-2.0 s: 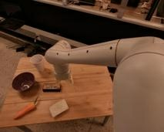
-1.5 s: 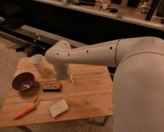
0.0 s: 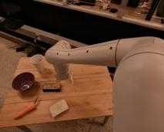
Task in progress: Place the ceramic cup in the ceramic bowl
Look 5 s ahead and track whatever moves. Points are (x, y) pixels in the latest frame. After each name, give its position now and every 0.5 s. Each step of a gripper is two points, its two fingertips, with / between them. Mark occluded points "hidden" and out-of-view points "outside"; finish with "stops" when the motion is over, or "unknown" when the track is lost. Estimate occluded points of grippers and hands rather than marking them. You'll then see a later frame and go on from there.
robot's right gripper: (58, 86)/(74, 85) (58, 86)/(74, 85) (57, 85)/(73, 83) (43, 81)/(59, 77) (31, 76)/(47, 71) (31, 66)/(46, 61) (31, 60)/(45, 55) (37, 57)/(50, 53) (39, 62)/(53, 59) (42, 62)/(49, 61) (45, 60)/(46, 60)

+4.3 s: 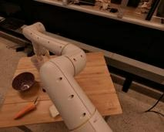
translucent white cup: (39, 63) (40, 62) (39, 62) (33, 62) (28, 66) (22, 71) (18, 74) (19, 76) (21, 77) stops
robot's right gripper: (41, 63)/(51, 60) (45, 61)/(46, 60) (43, 59)/(44, 59) (38, 59)/(39, 58) (33, 62)/(34, 62) (29, 68)/(30, 68) (23, 69)/(24, 69) (26, 72)/(27, 72) (27, 73)/(29, 73) (24, 75)/(35, 71) (21, 76)/(37, 71)

